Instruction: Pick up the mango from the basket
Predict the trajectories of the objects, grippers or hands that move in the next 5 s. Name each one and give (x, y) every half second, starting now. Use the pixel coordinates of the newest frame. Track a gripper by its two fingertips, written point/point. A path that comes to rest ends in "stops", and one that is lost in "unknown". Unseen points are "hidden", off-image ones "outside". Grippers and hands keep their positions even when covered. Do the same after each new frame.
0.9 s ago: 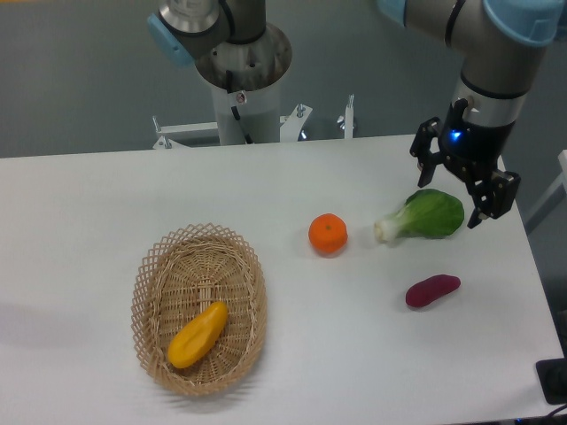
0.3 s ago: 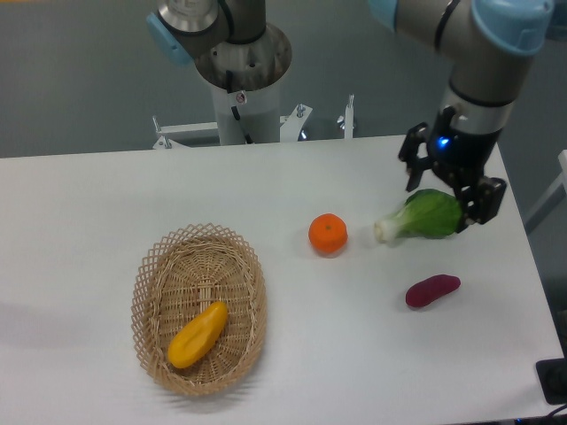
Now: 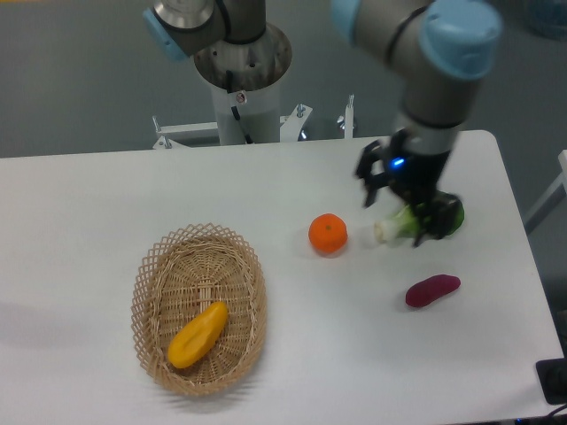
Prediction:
yellow mango: (198, 335) (198, 335) (198, 335) (198, 335) (198, 336) (199, 339) (200, 340) (206, 339) (273, 317) (360, 275) (422, 238)
gripper: (416, 240)/(370, 204) (304, 282)/(260, 251) (235, 323)/(195, 297) (226, 334)/(186, 309) (223, 338)/(182, 315) (224, 341)/(193, 323) (216, 339)/(198, 329) (215, 340)/(197, 329) (284, 318)/(265, 304) (386, 274)/(364, 259) (449, 235)/(428, 219)

